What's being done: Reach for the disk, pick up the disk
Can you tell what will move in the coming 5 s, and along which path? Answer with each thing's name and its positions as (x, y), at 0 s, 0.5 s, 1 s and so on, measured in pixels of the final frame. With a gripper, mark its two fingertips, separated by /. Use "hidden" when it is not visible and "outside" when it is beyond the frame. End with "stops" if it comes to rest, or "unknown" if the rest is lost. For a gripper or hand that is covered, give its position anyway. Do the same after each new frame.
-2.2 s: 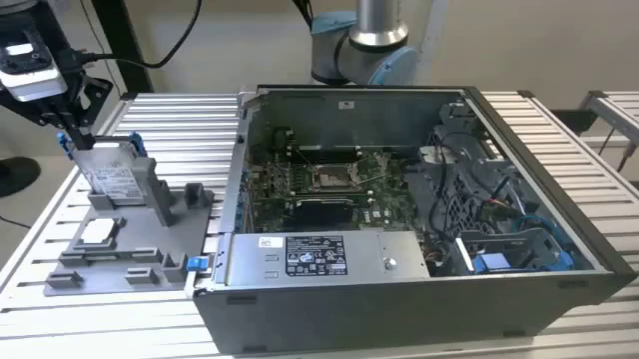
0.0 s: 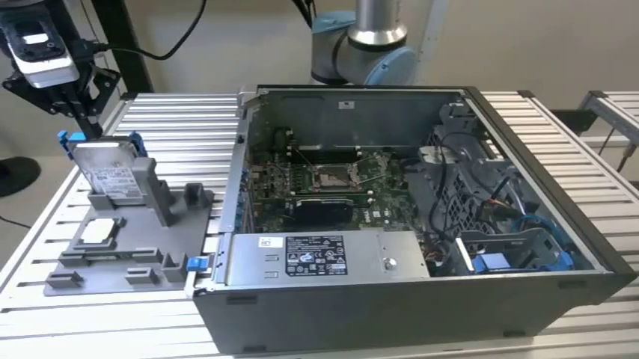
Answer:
black robot gripper: (91, 138)/(99, 136) (89, 132)/(97, 130) (83, 131)/(91, 129) (73, 131)/(81, 129) stops

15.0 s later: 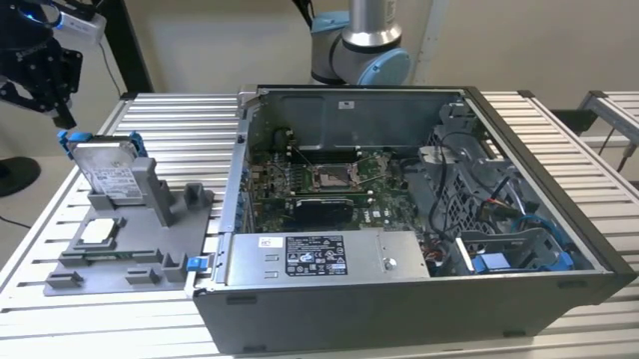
black robot gripper: (66, 129)/(71, 126) (66, 129)/(71, 125) (66, 130)/(72, 125) (65, 134)/(75, 125) (64, 138)/(79, 125) (64, 142)/(82, 125) (66, 146)/(86, 126) (70, 150)/(90, 129) (75, 154)/(93, 132) (77, 157)/(96, 135) (80, 161)/(98, 139)

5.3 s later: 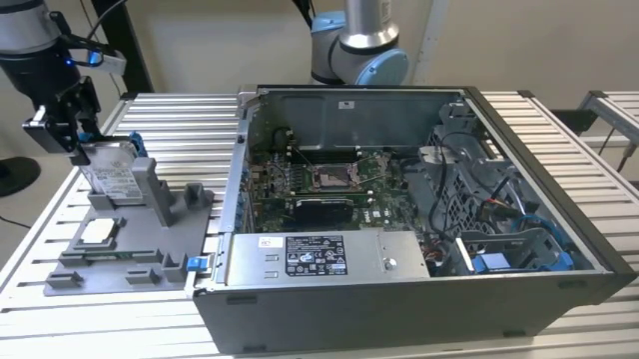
black robot gripper: (81, 164)/(100, 141) (83, 167)/(102, 144) (85, 170)/(103, 147) (88, 174)/(105, 150) (90, 177)/(107, 153) (91, 178)/(107, 156) (92, 178)/(105, 159) (93, 177)/(104, 161) stops

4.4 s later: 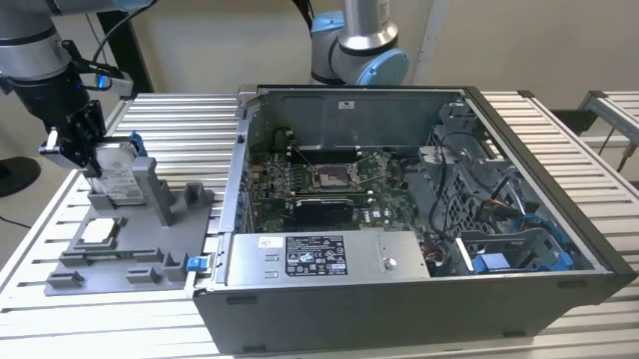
hard disk in blue caddy: (111, 169) (110, 166) (108, 162) (106, 156) (104, 151) (102, 146) (100, 141) (99, 135) (96, 129) (95, 123) (92, 117)
black robot gripper: (94, 177)/(101, 166) (92, 173)/(99, 162) (89, 169)/(97, 158) (85, 163)/(93, 152) (82, 157)/(90, 146) (79, 152)/(87, 141) (75, 147)/(83, 136) (71, 141)/(80, 130) (67, 134)/(76, 123) (63, 127)/(72, 116) (60, 122)/(69, 111)

